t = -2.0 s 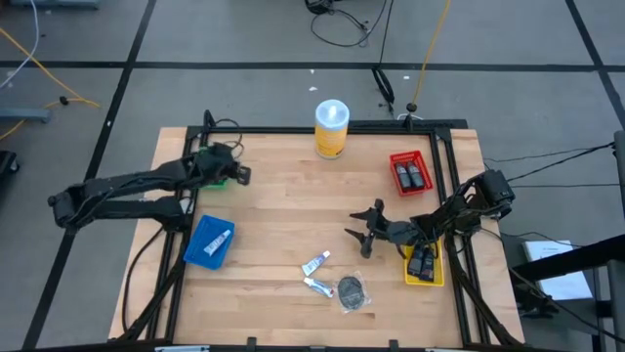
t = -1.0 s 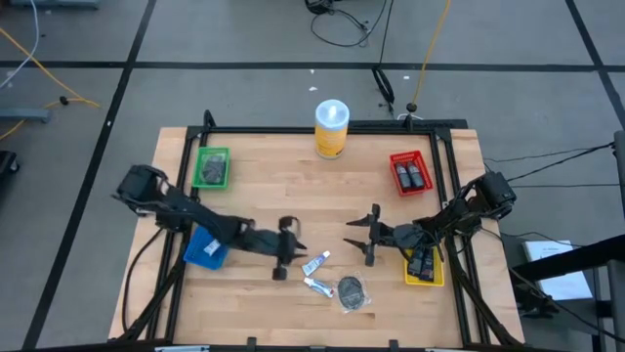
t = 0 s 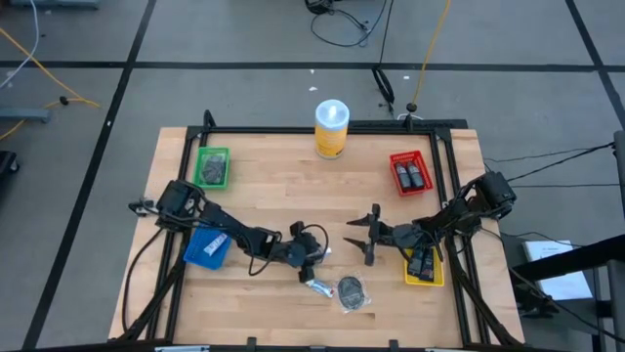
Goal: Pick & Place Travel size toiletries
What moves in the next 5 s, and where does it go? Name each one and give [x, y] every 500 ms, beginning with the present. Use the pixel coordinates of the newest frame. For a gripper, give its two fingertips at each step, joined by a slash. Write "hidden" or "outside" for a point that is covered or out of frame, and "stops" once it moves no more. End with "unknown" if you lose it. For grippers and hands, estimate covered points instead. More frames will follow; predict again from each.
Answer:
white tube with purple label: [316, 260] hidden hidden hidden hidden [218, 245] [218, 244] [219, 238] stops
robot's left gripper: [318, 246]/[320, 255] [295, 227]/[295, 228] [213, 225]/[214, 226] [206, 238]/[207, 239] [199, 235]/[207, 240] [211, 229]/[214, 231] [211, 222]/[212, 222] [217, 217]/[217, 217] [212, 216]/[212, 216] [242, 218]/[242, 218] [233, 214]/[233, 214]

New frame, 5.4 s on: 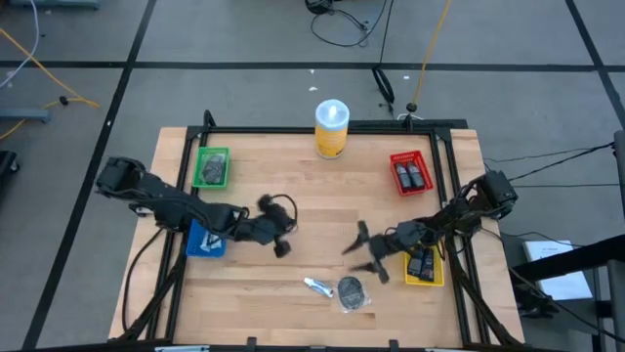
dark round item in clear wrapper: [351, 292] [351, 292] [351, 292] [353, 290] [347, 267] [338, 243] [329, 233] [315, 216] [262, 192] [212, 171] [211, 171]
robot's left gripper: [295, 220]/[296, 221] [318, 267]/[317, 270] [322, 261]/[320, 266] [323, 259]/[321, 265] [333, 241]/[332, 247] [333, 221]/[334, 240] [334, 229]/[335, 236] [328, 225]/[328, 227] [248, 159]/[249, 160] [216, 156]/[218, 157] [211, 161]/[213, 163]
robot's right gripper: [347, 268]/[342, 253] [346, 284]/[340, 268] [348, 288]/[344, 268] [355, 283]/[352, 273] [349, 260]/[349, 260] [342, 233]/[342, 233] [342, 234]/[342, 233] [345, 243]/[347, 233] [349, 243]/[351, 233] stops

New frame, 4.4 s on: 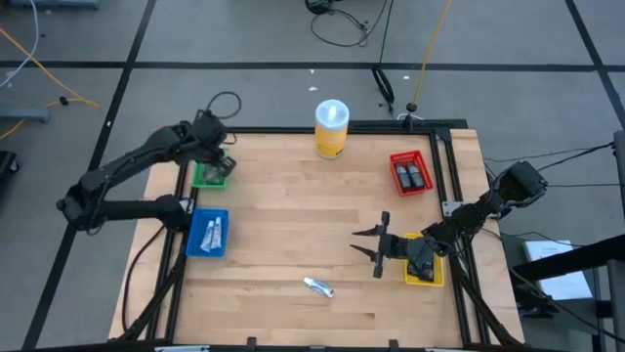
robot's left gripper: [220, 154]/[221, 154] [209, 160]/[211, 162] [214, 161]/[216, 163] [213, 160]/[220, 165] [211, 148]/[222, 154] [207, 168]/[217, 171] [215, 165]/[215, 165] [218, 162]/[219, 162] [212, 163]/[213, 163] [246, 160]/[246, 160] [278, 199]/[278, 199]
robot's right gripper: [351, 244]/[352, 234] [351, 245]/[352, 235] [351, 246]/[352, 236] [351, 246]/[352, 236] [351, 246]/[352, 236] [350, 245]/[352, 235] [350, 245]/[352, 235] [350, 245]/[352, 235] [350, 245]/[352, 235] [347, 250]/[347, 240] [335, 272]/[334, 257]

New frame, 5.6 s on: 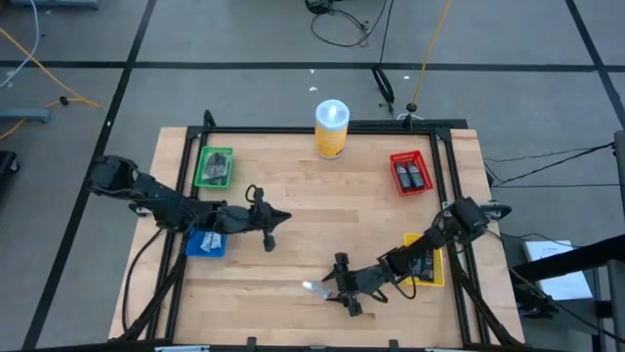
light blue toothpaste tube: [318, 288] [315, 288] [318, 262] [320, 245] [319, 239] [318, 239] [316, 242] [314, 245] [313, 248] [278, 245] [226, 239]
robot's left gripper: [292, 215]/[292, 216] [295, 226]/[295, 226] [295, 237]/[295, 237] [311, 237]/[309, 253] [322, 232]/[321, 252] [322, 237]/[322, 245] [321, 242]/[321, 244] [320, 247]/[320, 249] [319, 247]/[319, 249] [292, 247]/[292, 248] [215, 230]/[215, 230]
robot's right gripper: [325, 300]/[321, 282] [322, 298]/[319, 283] [321, 269]/[321, 268] [323, 245]/[323, 244] [322, 240]/[322, 239] [321, 240]/[321, 239] [324, 247]/[326, 235] [312, 248]/[315, 238] [313, 245]/[314, 242] [315, 252]/[318, 233] [315, 251]/[318, 234]

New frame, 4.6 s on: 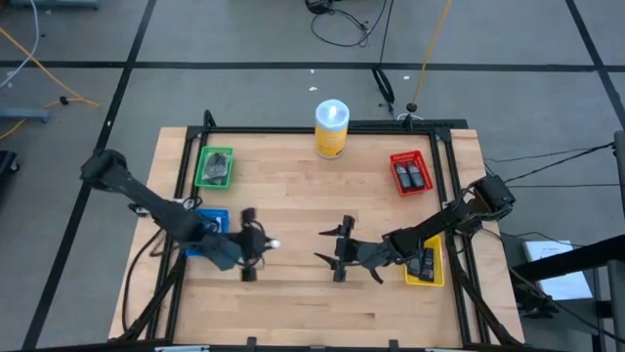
light blue toothpaste tube: [272, 244] [219, 238] [214, 238] stops
robot's left gripper: [282, 245]/[282, 246] [212, 230]/[213, 231] [209, 233]/[214, 238] [245, 206]/[250, 216] [274, 196]/[276, 202] [277, 183]/[277, 185] [277, 184]/[277, 185] [277, 187]/[277, 188] [268, 199]/[268, 199] [247, 197]/[247, 197] [243, 201]/[243, 201]
robot's right gripper: [315, 252]/[318, 233] [315, 251]/[318, 234] [315, 251]/[318, 234] [334, 250]/[335, 236] [379, 226]/[379, 225] [396, 219]/[396, 219] [396, 214]/[396, 214] stops

